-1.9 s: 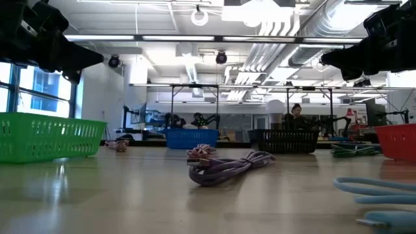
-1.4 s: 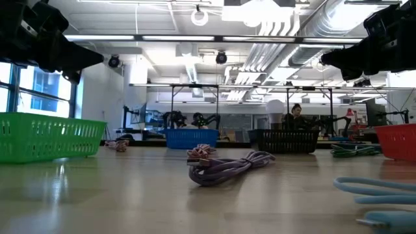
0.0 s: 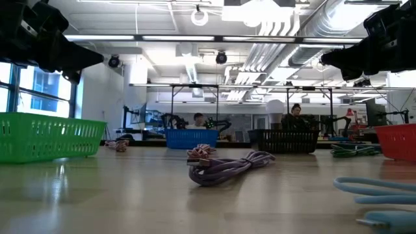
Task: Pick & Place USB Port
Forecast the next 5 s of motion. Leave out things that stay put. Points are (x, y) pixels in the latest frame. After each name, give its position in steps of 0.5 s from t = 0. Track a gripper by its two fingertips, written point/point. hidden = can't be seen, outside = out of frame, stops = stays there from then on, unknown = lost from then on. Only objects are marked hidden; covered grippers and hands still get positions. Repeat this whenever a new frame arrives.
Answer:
robot's left gripper: (102, 60)/(102, 60) (102, 60)/(102, 60) (102, 60)/(102, 60) (103, 61)/(103, 61) (106, 50)/(103, 45) (108, 45)/(103, 36) (106, 48)/(100, 39) (105, 49)/(98, 41) (104, 46)/(96, 37) stops
robot's right gripper: (322, 58)/(321, 58) (321, 58)/(321, 58) (322, 54)/(322, 55) (319, 60)/(319, 60) (320, 31)/(317, 38) outside outside/(267, 6) (262, 33)/(248, 34) (257, 86)/(237, 84) (264, 122)/(243, 120) (267, 135)/(246, 132)

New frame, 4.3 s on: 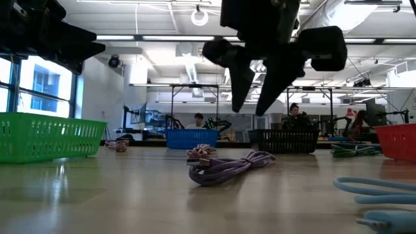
purple coiled USB cable: (228, 168) (228, 168) (228, 168) (225, 168) (224, 166) (209, 138) (205, 87) (249, 50) (271, 72) (276, 102) (282, 118)
robot's left gripper: (104, 46)/(95, 37) (104, 47)/(95, 37) (104, 49)/(95, 39) (103, 49)/(94, 39) (101, 50)/(92, 40) (101, 54)/(91, 44) (101, 54)/(91, 44) (100, 61)/(90, 52) (100, 61)/(91, 52) (101, 62)/(92, 53) (101, 65)/(93, 58)
robot's right gripper: (256, 115)/(236, 112) (269, 122)/(246, 119) (258, 146)/(239, 142) (261, 157)/(242, 154) (259, 168)/(248, 166) (247, 158)/(246, 158) (227, 72)/(227, 72) (261, 23)/(261, 23) (281, 80)/(281, 80) (285, 108)/(285, 108) (291, 124)/(291, 124)

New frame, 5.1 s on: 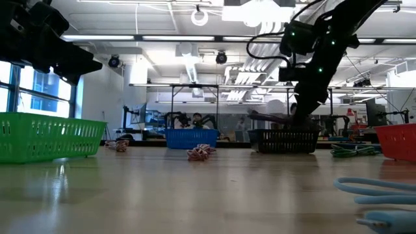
purple coiled USB cable: (283, 121) (284, 133) (284, 137) stops
green coiled USB cable: (355, 151) (355, 151) (355, 151) (355, 151) (355, 151) (355, 151) (354, 151) (356, 151) (313, 111) (258, 61) (215, 28)
robot's left gripper: (101, 65)/(93, 58) (101, 66)/(93, 58) (101, 67)/(92, 60) (103, 68)/(95, 62) (104, 66)/(98, 61) (105, 66)/(99, 60) (105, 65)/(99, 60) (105, 65)/(99, 59) (105, 64)/(99, 58) (94, 11)/outside (111, 1)/outside
robot's right gripper: (294, 126)/(294, 126) (293, 130)/(293, 130) (293, 110)/(292, 110) (322, 98)/(313, 99) (356, 135)/(342, 134) (356, 152)/(343, 149) (345, 153)/(339, 151) (342, 153)/(342, 153) (319, 110)/(318, 110) (247, 11)/(247, 11) outside

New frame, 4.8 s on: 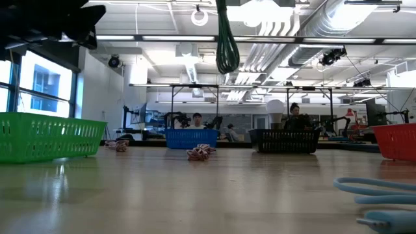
green coiled USB cable: (226, 31) (200, 22) (187, 16) (182, 16) (179, 17) (179, 21) (154, 26) (111, 34) (69, 41) (43, 60) (37, 82)
robot's left gripper: (103, 7)/outside outside outside outside outside outside (185, 1)/(184, 0) (163, 37)/(163, 37) (99, 14)/(98, 14) (54, 60)/(54, 59) (58, 80)/(58, 80)

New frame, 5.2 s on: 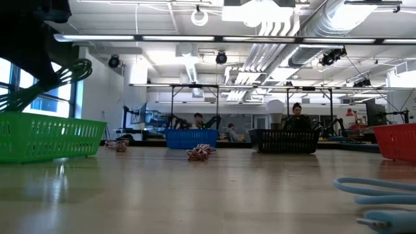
green coiled USB cable: (36, 90) (31, 106) (40, 124) (46, 135) stops
robot's left gripper: (57, 86)/(57, 86) (50, 103)/(50, 103) (44, 105)/(45, 105) (55, 94)/(56, 94) (94, 29)/(92, 29) (95, 27)/(93, 27) (95, 27)/(90, 26) (98, 27)/(82, 27) (106, 36)/(95, 43) (99, 77)/(80, 85) (114, 92)/(100, 95)

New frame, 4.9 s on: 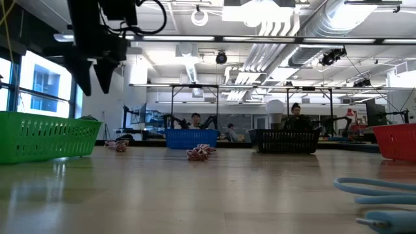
red and white coiled USB cable: (117, 146) (117, 146) (117, 146) (117, 146) (118, 146) (118, 145) (122, 137) (154, 70) (163, 49) (172, 29) (172, 26)
robot's left gripper: (108, 91)/(92, 94) (127, 98)/(115, 99) (122, 122)/(109, 121) (122, 139)/(110, 140) (121, 147)/(110, 149) (117, 149)/(117, 149) (126, 138)/(125, 137) (160, 68)/(159, 66) (177, 8)/(174, 7) (177, 3)/(174, 2) (177, 0)/outside
robot's right gripper: outside outside/(269, 0) outside outside outside outside outside outside outside outside outside

